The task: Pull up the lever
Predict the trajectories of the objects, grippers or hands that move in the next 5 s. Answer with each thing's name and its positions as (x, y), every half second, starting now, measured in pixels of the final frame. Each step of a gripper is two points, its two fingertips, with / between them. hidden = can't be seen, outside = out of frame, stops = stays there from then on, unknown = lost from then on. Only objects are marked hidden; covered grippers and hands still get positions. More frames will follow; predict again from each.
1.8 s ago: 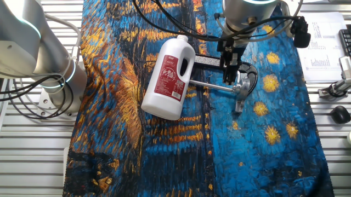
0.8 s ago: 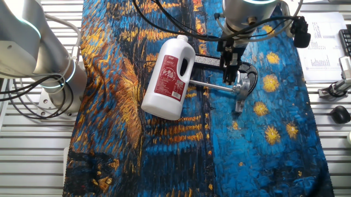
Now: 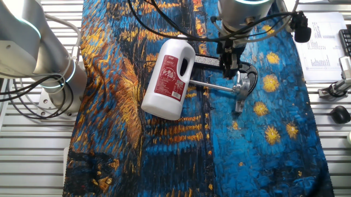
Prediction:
gripper: (222, 58)/(226, 76) (225, 67)/(225, 68) (226, 67)/(226, 67) (232, 67)/(232, 67) (240, 66)/(240, 66) (250, 61)/(250, 61) (258, 52)/(258, 52) (256, 48)/(256, 48) (248, 49)/(248, 49) (249, 49)/(249, 49) (247, 48)/(252, 49)

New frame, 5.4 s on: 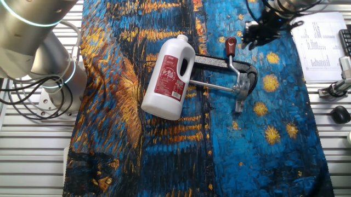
gripper: (241, 47)/(246, 48) (235, 47)/(240, 48) (233, 45)/(238, 47) (232, 47)/(238, 48) (233, 48)/(238, 48) (232, 49)/(238, 50) (231, 48)/(237, 49) (231, 48)/(236, 49) (231, 48)/(236, 49) (230, 48)/(239, 49) (228, 49)/(238, 49)

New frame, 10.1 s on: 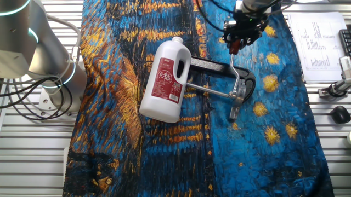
metal press with red-handled lever: (218, 79) (218, 79) (218, 80) (217, 81) (216, 81) (215, 82) (213, 82) stops
white bottle with red label: (166, 81) (165, 82) (165, 83) (164, 83) (163, 83) (162, 84) (160, 85) stops

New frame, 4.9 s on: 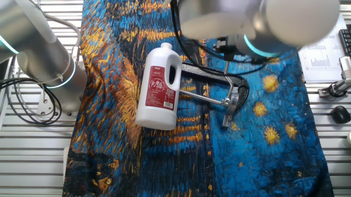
gripper: (225, 50)/(236, 50) (220, 42)/(239, 44) (224, 28)/(243, 30) (231, 23)/(250, 25) (226, 32)/(243, 33) (230, 30)/(241, 32) (228, 33)/(239, 34) (228, 32)/(240, 34) (228, 32)/(240, 33) (221, 32)/(233, 33) (220, 34)/(232, 35)

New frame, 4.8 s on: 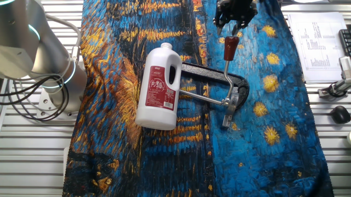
gripper: (220, 33)/(232, 34) (219, 34)/(230, 34) (222, 34)/(228, 35) (223, 37)/(228, 37) (227, 36)/(233, 37) (225, 37)/(231, 38) (224, 40)/(230, 40) (223, 41)/(229, 42) (223, 43)/(229, 43) stops

